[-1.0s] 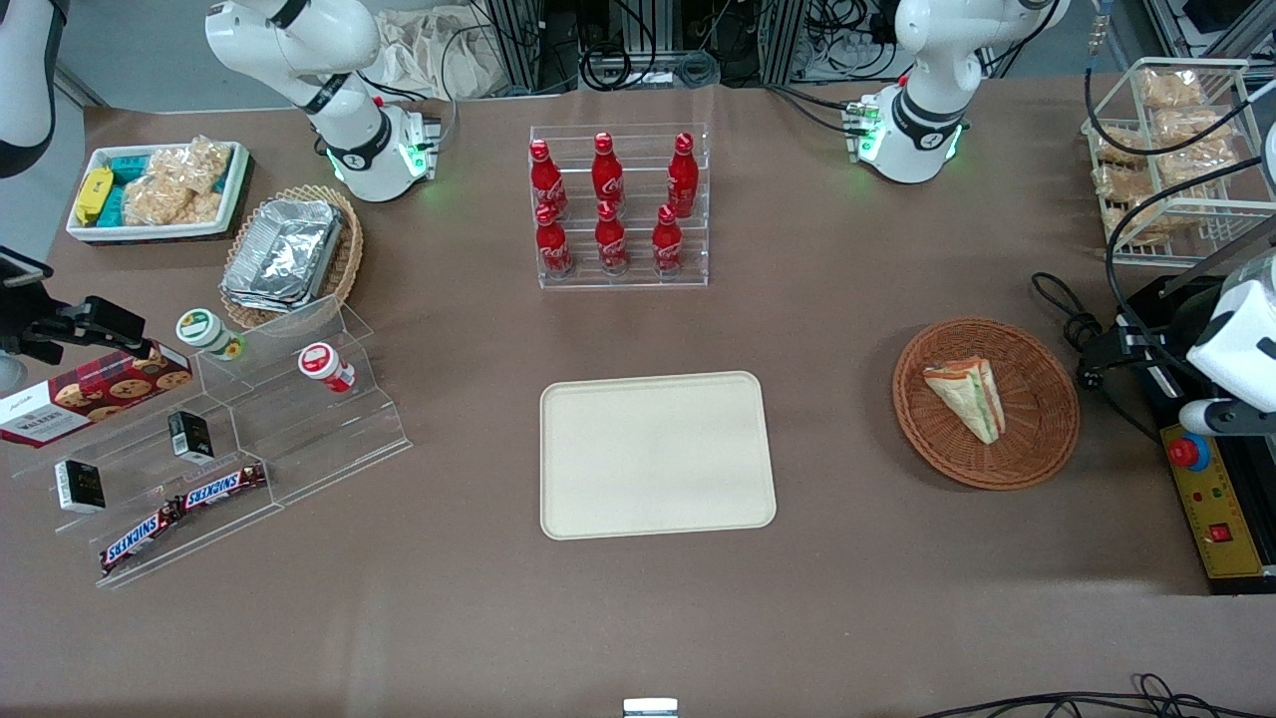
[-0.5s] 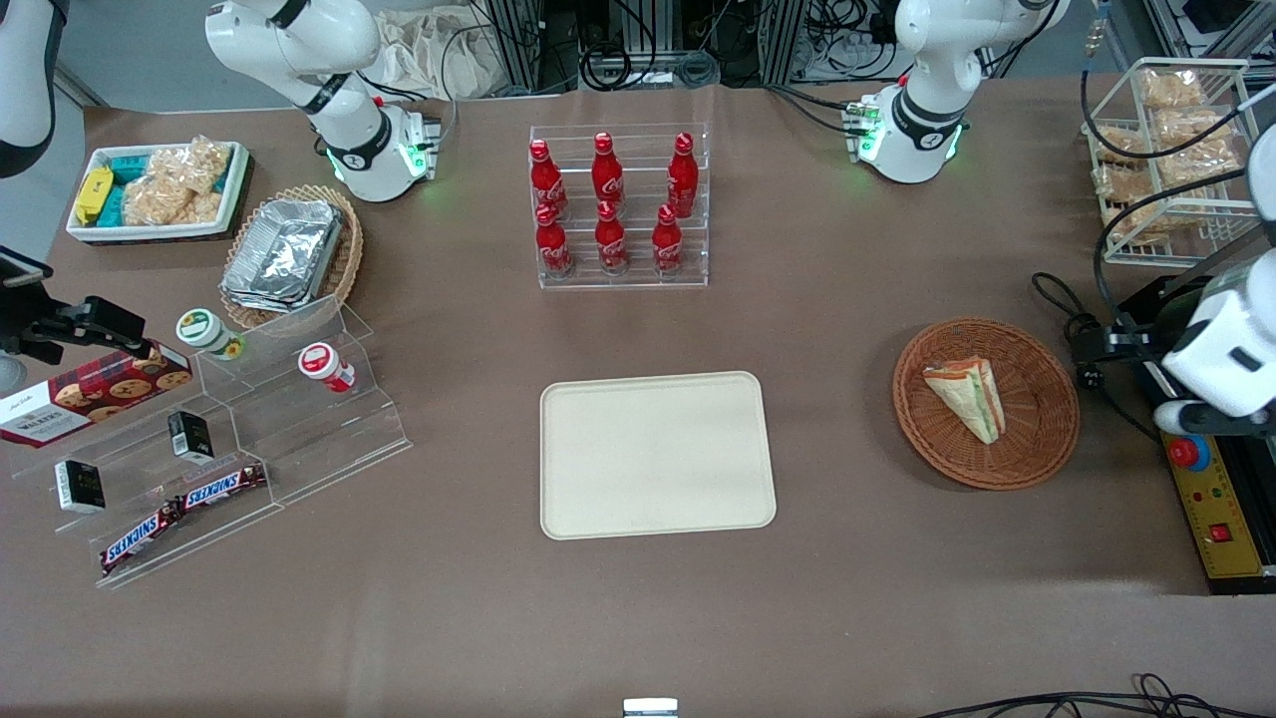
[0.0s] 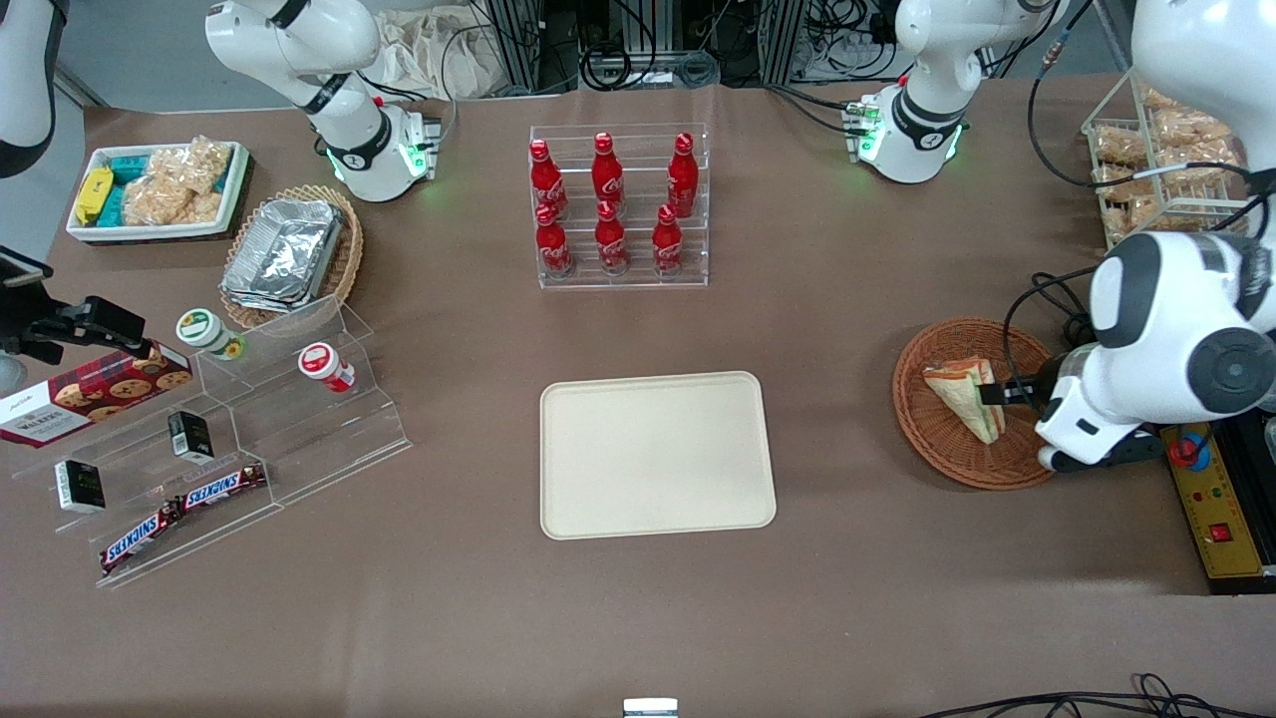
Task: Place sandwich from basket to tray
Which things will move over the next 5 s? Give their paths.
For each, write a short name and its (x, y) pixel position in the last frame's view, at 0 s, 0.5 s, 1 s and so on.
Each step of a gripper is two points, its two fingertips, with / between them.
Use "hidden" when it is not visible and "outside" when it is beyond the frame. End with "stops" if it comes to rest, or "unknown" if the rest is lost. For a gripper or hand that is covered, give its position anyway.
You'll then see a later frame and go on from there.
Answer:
wrapped triangular sandwich: (967, 395) (967, 395) (964, 396) (957, 395) (946, 393) (937, 391) hidden hidden hidden hidden (736, 457)
gripper: (989, 394)/(1050, 382) (961, 409)/(1011, 388) (952, 415)/(991, 395) (978, 401)/(995, 392) (1073, 394)/(1087, 390) (894, 412)/(907, 412) (755, 449)/(766, 449) (728, 462)/(740, 462) (736, 443)/(789, 440) (897, 444)/(967, 429) (1045, 411)/(1126, 403)

